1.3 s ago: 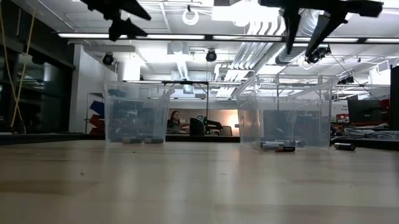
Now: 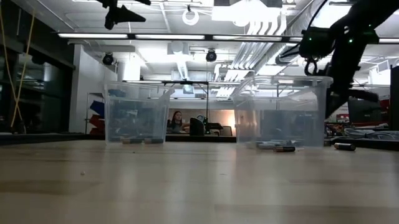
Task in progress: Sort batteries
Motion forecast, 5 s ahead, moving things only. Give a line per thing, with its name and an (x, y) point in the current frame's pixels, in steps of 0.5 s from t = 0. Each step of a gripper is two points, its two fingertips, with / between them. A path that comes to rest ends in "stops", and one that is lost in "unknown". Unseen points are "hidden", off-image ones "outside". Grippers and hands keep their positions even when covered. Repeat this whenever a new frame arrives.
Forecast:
clear plastic bin with silver batteries: (281, 112) (265, 111) (248, 109) (235, 108) stops
black and copper battery: (345, 147) (345, 147) (345, 147) (345, 147) (345, 147) (345, 147) (310, 131) (220, 94) (146, 75) (137, 130) (135, 141)
black and copper battery: (285, 149) (299, 151) (313, 152) (328, 154) (348, 156) (358, 157) stops
dark battery: (279, 143) (265, 143) (251, 144) (240, 144) stops
robot's left gripper: (145, 20)/(150, 5) (144, 19)/(150, 5) (137, 13)/outside (125, 11)/outside (123, 11)/outside (123, 12)/outside (123, 14)/(129, 1) (121, 22)/(128, 11) (121, 20)/(128, 8) stops
robot's right gripper: (323, 124)/(323, 124) (323, 126)/(326, 127) (273, 101)/(280, 106) (288, 100)/(296, 103) (328, 138)/(339, 139) (338, 150)/(349, 152) (305, 117)/(306, 117) (205, 62)/(206, 63) (143, 58)/(147, 64) (190, 41)/(200, 50) (343, 20)/(332, 39)

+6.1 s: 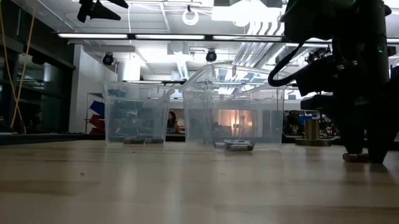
clear plastic bin with silver batteries: (236, 108) (236, 108) (236, 108) (236, 108) (236, 108) (236, 108) (236, 108) (236, 108) (236, 108) (227, 109) (220, 109)
black and copper battery: (358, 157) (332, 57) (173, 42) (144, 123) (138, 139) stops
dark battery: (240, 144) (240, 144) (240, 144) (240, 144) (240, 144) (240, 144) (240, 144) (240, 144) (240, 144) (231, 143) (223, 142)
robot's left gripper: (120, 19)/(127, 8) (121, 12)/(129, 2) (136, 3)/outside outside outside (183, 12)/outside (184, 18)/(182, 1) stops
robot's right gripper: (384, 170)/(363, 166) (340, 69)/(339, 69) (173, 41)/(173, 41) (142, 50)/(148, 56) (199, 40)/(203, 49) (313, 40)/(324, 48) outside outside outside outside (398, 124)/(387, 123)

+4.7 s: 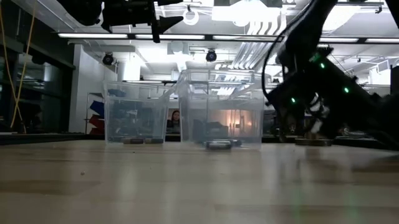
robot's left gripper: (183, 18)/(183, 1) (183, 17)/(183, 1) (183, 17)/(183, 1) (183, 17)/(183, 1) outside (175, 6)/outside outside outside (139, 10)/outside (172, 64)/(177, 54) (177, 61)/(171, 64)
robot's right gripper: outside outside outside outside outside (248, 35)/(248, 35) (150, 41)/(150, 41) (126, 45)/(130, 52) (162, 46)/(167, 55) (206, 52)/(210, 58) (226, 39)/(231, 45)

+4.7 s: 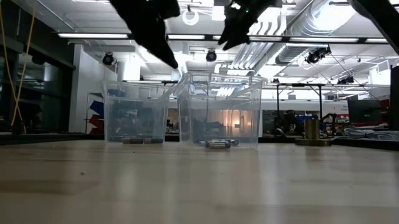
clear plastic bin with silver batteries: (219, 110) (219, 110) (219, 110) (219, 110) (220, 110) (228, 108) (195, 93) (190, 74) (205, 62) (223, 40) (225, 35)
clear plastic bin with copper-top batteries: (136, 113) (136, 113) (136, 113) (136, 113) (136, 113) (136, 113) (136, 113) (110, 112) stops
black and copper battery: (133, 141) (133, 141) (133, 141) (133, 141) (133, 141) (133, 141) (133, 141) (101, 141) stops
black and copper battery: (137, 139) (137, 139) (137, 139) (137, 139) (137, 139) (137, 139) (137, 139) (106, 139) stops
dark battery: (223, 142) (223, 142) (223, 142) (223, 142) (225, 142) (223, 143) (205, 128) (197, 109) (213, 93) (233, 70) (234, 64)
robot's left gripper: (176, 69)/(176, 67) (180, 60)/(175, 63) (184, 38)/(195, 26) (173, 73)/(187, 67) (172, 85)/(187, 79) (190, 89)/(193, 88) (167, 68)/(168, 67) (159, 57)/(160, 56) (176, 49)/(177, 48) (191, 28)/(192, 27) (197, 19)/(199, 18)
robot's right gripper: (217, 45)/(221, 51) (229, 41)/(233, 46) (233, 44)/(239, 49) (236, 45)/(241, 50) (236, 45)/(242, 50) (233, 42)/(239, 48) (227, 32)/(231, 42) outside/(212, 7) (212, 20)/(214, 23) (224, 36)/(225, 36) (236, 53)/(234, 52)

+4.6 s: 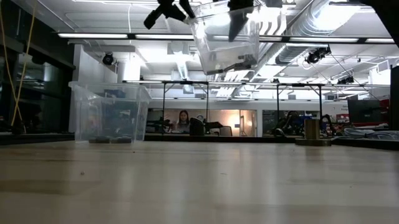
clear plastic bin with silver batteries: (226, 36) (225, 34) (223, 33) (223, 29) (227, 19) (233, 22) (236, 22) (229, 49) (223, 79) (218, 110) (211, 113)
dark battery: (237, 65) (233, 64) (229, 62) (225, 55) (223, 31) (214, 21) (208, 13) hidden hidden hidden hidden
robot's left gripper: (194, 25)/(195, 24) (198, 18)/(199, 17) (197, 5)/(198, 4) (194, 3)/(195, 2) outside (197, 24)/(198, 23) (199, 33)/(200, 32) (200, 35)/(201, 34) (191, 89)/(192, 88) (188, 84)/(195, 79) (145, 22)/(151, 15)
robot's right gripper: (228, 40)/(229, 40) (236, 53)/(233, 52) (233, 55)/(231, 55) (225, 64)/(225, 64) (225, 39)/(225, 39) (223, 24)/(223, 24) (215, 16)/(215, 16) outside outside outside outside

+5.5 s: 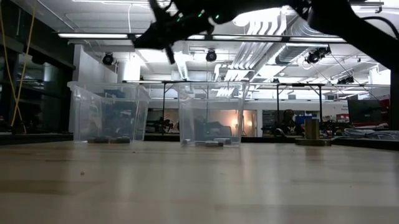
dark battery: (133, 40) (126, 82) (119, 123) (117, 140) stops
robot's right gripper: (137, 37)/(137, 37) (121, 64)/(126, 70) (179, 13)/(184, 22) (253, 11)/(259, 23) outside outside outside outside outside outside outside

